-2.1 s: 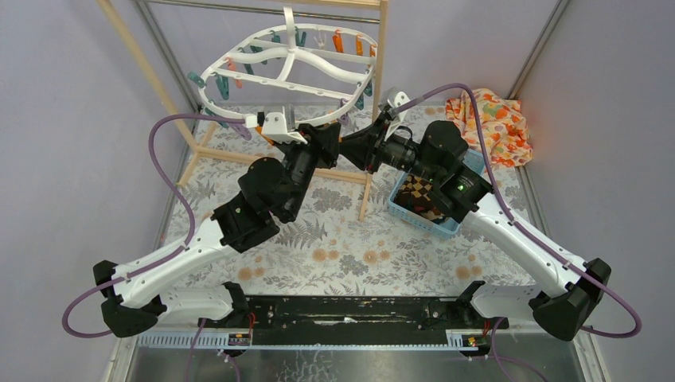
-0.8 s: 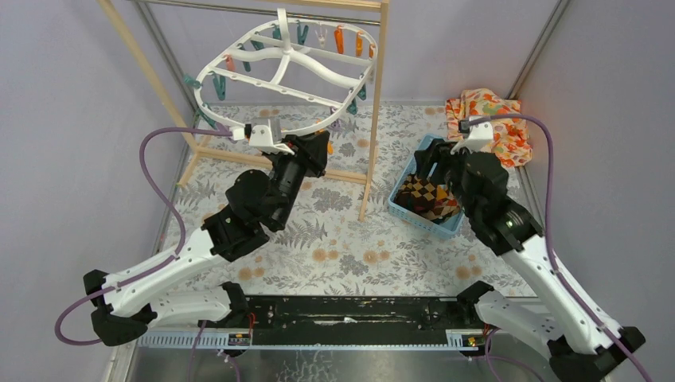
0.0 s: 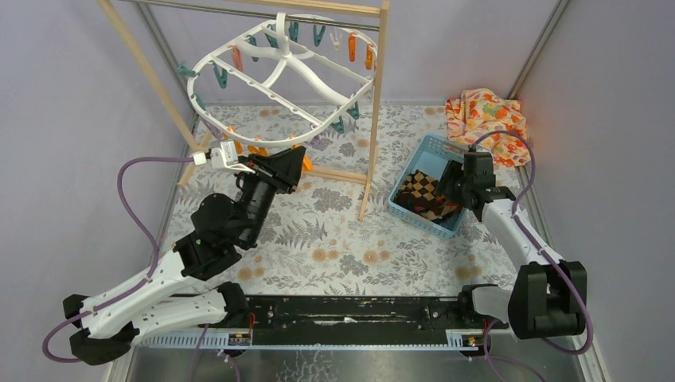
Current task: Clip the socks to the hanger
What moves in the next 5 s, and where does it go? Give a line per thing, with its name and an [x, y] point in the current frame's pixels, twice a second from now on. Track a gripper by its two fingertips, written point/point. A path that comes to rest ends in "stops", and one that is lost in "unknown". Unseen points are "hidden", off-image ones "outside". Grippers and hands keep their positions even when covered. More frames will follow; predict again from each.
brown argyle sock: [419, 194] [419, 193] [420, 191] [416, 191] [411, 194] [407, 191] [404, 186] [400, 181] [397, 177] [394, 172] [391, 167]
robot's right gripper: [435, 188]/[452, 196] [424, 187]/[436, 192] [426, 184]/[426, 184] [436, 151]/[436, 151] [406, 192]/[406, 192] [402, 192]/[404, 193] [396, 198]/[404, 200] [391, 195]/[391, 195] [397, 181]/[397, 181] [396, 166]/[396, 166] [396, 152]/[396, 152]

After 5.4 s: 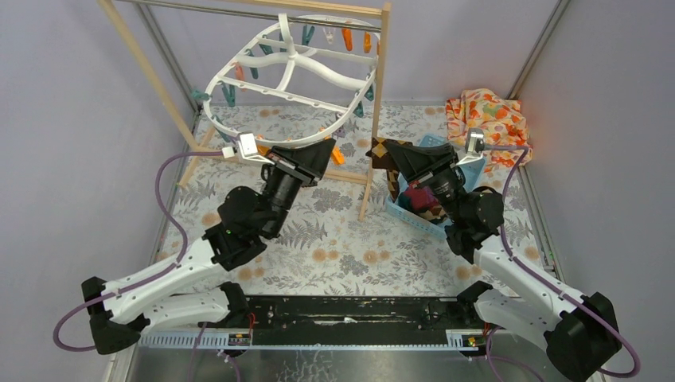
white round clip hanger: [290, 78] [297, 78] [304, 77] [309, 76] [316, 73] [317, 74] [316, 75] [321, 74] [322, 74] [323, 74] [328, 74]
wooden rack with metal rail: [269, 100] [274, 99] [280, 97] [285, 96] [290, 95] [293, 96] [294, 97] [296, 97] [296, 97] [299, 97] [303, 98]
robot's left gripper: [329, 140]/[332, 138] [343, 130]/[347, 129] [355, 126]/[357, 125] [348, 127]/[351, 126] [359, 122]/[361, 121] [359, 121]/[361, 120] [357, 120]/[358, 119] [361, 121]/[363, 121] [361, 124]/[362, 123] [362, 126]/[364, 126] [365, 129]/[366, 128]
robot's right gripper: [388, 142]/[388, 142] [383, 127]/[383, 127] [375, 128]/[375, 128] [384, 130]/[384, 130] [372, 131]/[372, 131] [377, 135]/[377, 135] stops

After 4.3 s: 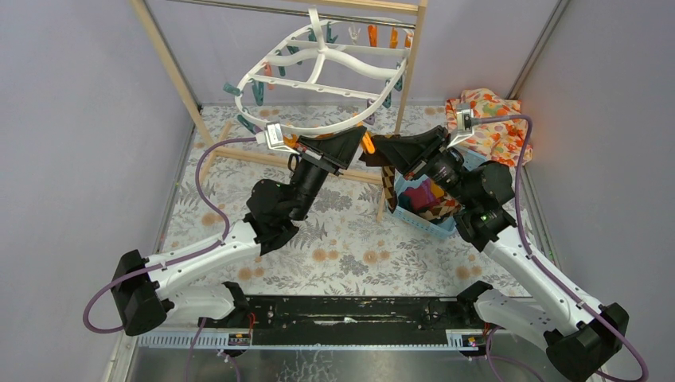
brown argyle sock: [384, 173] [389, 170] [389, 170] [405, 180] [430, 197] [413, 201] [407, 203] [400, 205] [395, 202] [393, 200] [390, 196]
robot's left gripper: [361, 124]/[362, 124] [364, 129]/[365, 128] [367, 130]/[368, 130] [359, 133]/[360, 133] [336, 137]/[337, 138] [330, 143]/[332, 143] [338, 144]/[340, 144] [339, 143]/[341, 143] [326, 143]/[328, 143] [322, 145]/[324, 145] [315, 145]/[317, 145]
robot's right gripper: [375, 139]/[375, 139] [379, 138]/[379, 138] [377, 139]/[377, 139] [388, 138]/[388, 138] [418, 170]/[418, 170] [394, 191]/[394, 191] [391, 195]/[401, 200] [393, 197]/[405, 199] [383, 204]/[393, 204] [379, 202]/[390, 202] [375, 198]/[389, 199]

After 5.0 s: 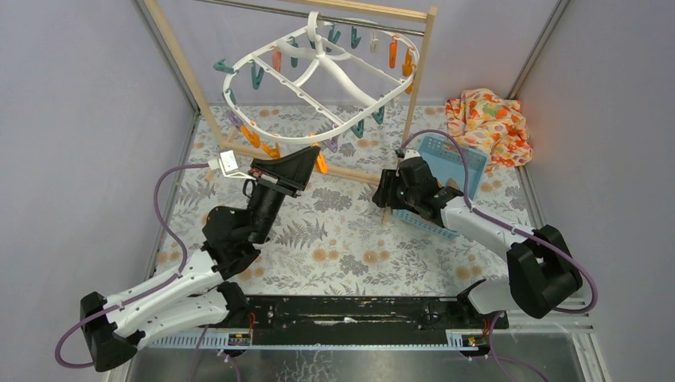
robot's left gripper: [316, 145]/[318, 145] [308, 145]/[310, 145] [299, 146]/[300, 146] [294, 147]/[296, 147] [294, 147]/[295, 147] [286, 150]/[288, 150] stops
robot's right gripper: [374, 198]/[389, 199] [381, 194]/[397, 196] [381, 191]/[395, 194] [382, 195]/[390, 197] [377, 187]/[392, 192] [373, 187]/[388, 194] [371, 184]/[387, 193] [377, 189]/[391, 198] [384, 183]/[395, 192] [382, 186]/[390, 192] [388, 189]/[388, 189]

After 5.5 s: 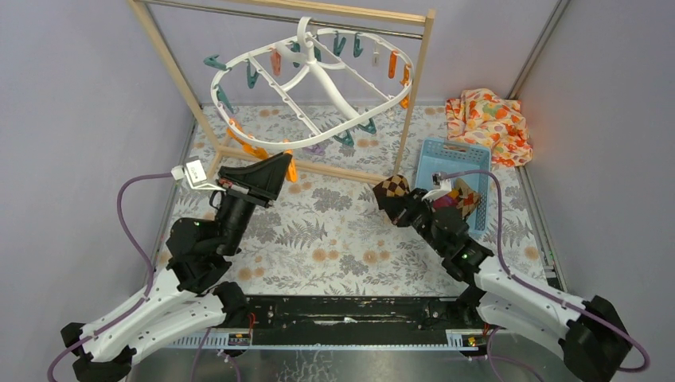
brown argyle sock: [394, 196] [368, 211] [350, 196] [339, 195] [338, 191] [340, 191] [339, 191] [333, 188] stops
robot's left gripper: [289, 153]/[291, 153] [287, 151]/[289, 152] [299, 147]/[301, 147] [306, 145]/[307, 146] [307, 144]/[307, 145] [309, 142]/[309, 144] [309, 140]/[309, 141] stops
robot's right gripper: [380, 197]/[380, 197] [359, 211]/[359, 211] [339, 206]/[339, 206] [330, 201]/[330, 201] [328, 196]/[328, 196] [329, 195]/[329, 195] [329, 197]/[329, 197] [319, 193]/[319, 193] [333, 195]/[333, 195] [327, 196]/[327, 196] [324, 192]/[324, 192]

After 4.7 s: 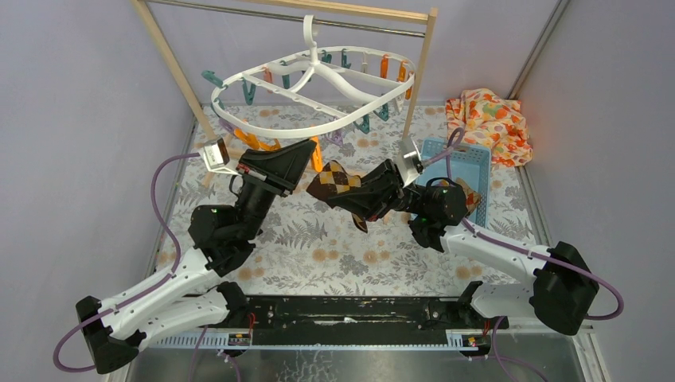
white round clip hanger: [313, 88] [313, 88] [313, 88] [313, 86] [309, 79] [316, 78] [320, 73] [319, 71] stops
brown argyle sock: [337, 190] [334, 182] [332, 180] [334, 177] [333, 180] [322, 170] [309, 166] [313, 170] [318, 172] [288, 165] [256, 158]
robot's left gripper: [313, 138]/[313, 139] [314, 138]/[314, 140] [315, 139]/[315, 140] [313, 138]/[312, 141] [310, 139]/[307, 145] [284, 144]/[287, 151] [263, 154]/[286, 160] [303, 153]/[327, 163] [328, 144]/[356, 149] [283, 125]/[317, 123] [237, 131]/[274, 120]
robot's right gripper: [327, 196]/[327, 196] [323, 188]/[323, 188] [316, 179]/[316, 179] [317, 179]/[317, 179] [314, 179]/[314, 179] [319, 196]/[316, 170] [343, 204]/[354, 185] [359, 202]/[376, 189] [363, 203]/[381, 191] [361, 204]/[379, 191] [348, 194]/[364, 178]

